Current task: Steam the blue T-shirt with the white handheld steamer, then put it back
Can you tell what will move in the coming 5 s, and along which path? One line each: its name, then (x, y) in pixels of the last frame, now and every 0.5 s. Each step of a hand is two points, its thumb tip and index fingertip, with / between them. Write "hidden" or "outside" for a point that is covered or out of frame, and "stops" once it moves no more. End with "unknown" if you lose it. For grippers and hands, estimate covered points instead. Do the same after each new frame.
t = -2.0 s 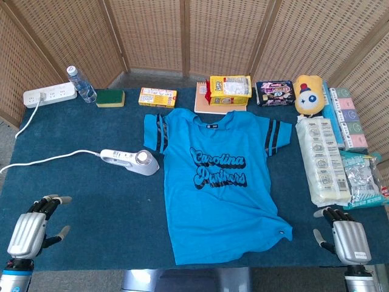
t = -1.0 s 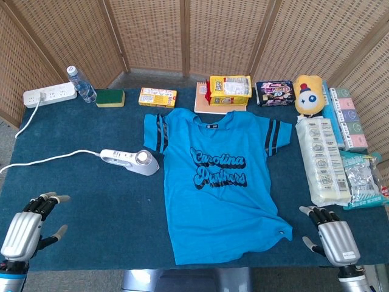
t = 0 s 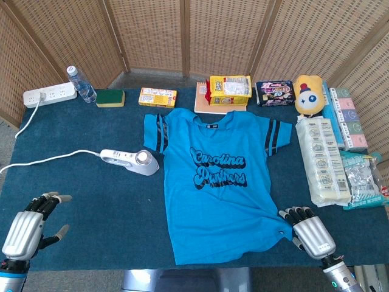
left hand: (68, 226)/(71, 197) (66, 226)/(70, 197) (66, 225)/(69, 196) (66, 225)/(69, 196) (66, 221)/(71, 193) (69, 208)/(75, 181) (82, 187)/(89, 151) (98, 172)/(107, 139) (109, 164)/(119, 132) (119, 160)/(130, 130) (125, 159)/(132, 141)
right hand: (294, 239)/(279, 212) (290, 240)/(272, 209) (272, 230)/(255, 204) (263, 230)/(251, 209) (262, 229)/(254, 214) (266, 231)/(261, 218) (270, 232)/(266, 218) (274, 229)/(269, 216) (277, 228)/(273, 214) (280, 227)/(276, 213) (282, 227)/(278, 212)

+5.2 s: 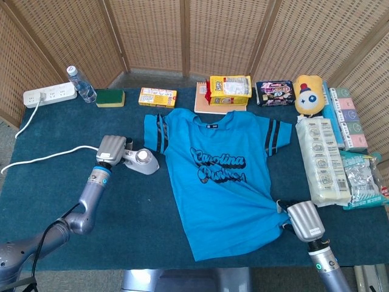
white handheld steamer: (132, 159) (133, 161) (139, 165) (159, 171) (190, 183) (201, 194) (201, 205) (194, 205) (182, 184) (162, 161) (161, 158)
left hand: (126, 159)/(131, 148) (126, 162)/(130, 151) (130, 165)/(135, 153) (149, 171)/(156, 159) (180, 181)/(188, 172) (192, 191)/(199, 183) (192, 203)/(201, 194) (185, 203)/(194, 194) (174, 183)/(181, 173) (154, 161)/(159, 149) (152, 158)/(157, 146)
right hand: (283, 226)/(279, 212) (282, 226)/(279, 212) (281, 226)/(278, 212) (279, 229)/(276, 215) (276, 233)/(272, 219) (271, 240)/(267, 226) (269, 242)/(264, 229) (269, 242)/(265, 228) (270, 241)/(265, 228) stops

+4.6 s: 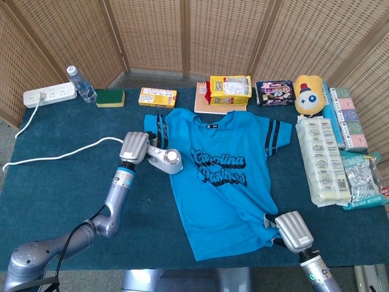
white handheld steamer: (158, 156) (162, 159) (181, 169) (201, 184) (213, 203) (204, 199) (203, 205) (203, 212) (190, 194) (197, 200) (192, 201)
left hand: (150, 156)/(154, 145) (154, 159)/(159, 147) (173, 168)/(178, 157) (193, 182)/(199, 173) (204, 200)/(212, 191) (196, 196)/(205, 186) (195, 201)/(204, 191) (195, 207)/(204, 198) (181, 191)/(190, 182) (188, 198)/(198, 188) (184, 197)/(193, 187)

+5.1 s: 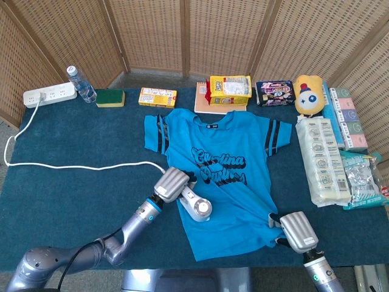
white handheld steamer: (190, 200) (156, 178) (127, 166) stops
left hand: (182, 196)/(191, 187) (147, 176)/(155, 166) (118, 166)/(123, 154) (117, 163)/(122, 148) (118, 164)/(124, 135) (117, 165)/(124, 127) (117, 166)/(123, 127) (119, 168)/(122, 131) (119, 173)/(122, 137) (108, 184)/(110, 146) (82, 200)/(79, 160)
right hand: (275, 240)/(271, 228) (270, 240)/(266, 228) (268, 239)/(265, 227) (268, 238)/(266, 226) (268, 238)/(265, 226) (268, 239)/(265, 227) (268, 239)/(264, 227) (268, 241)/(264, 229) (268, 243)/(260, 216) (270, 242)/(259, 205) (275, 234)/(267, 202)

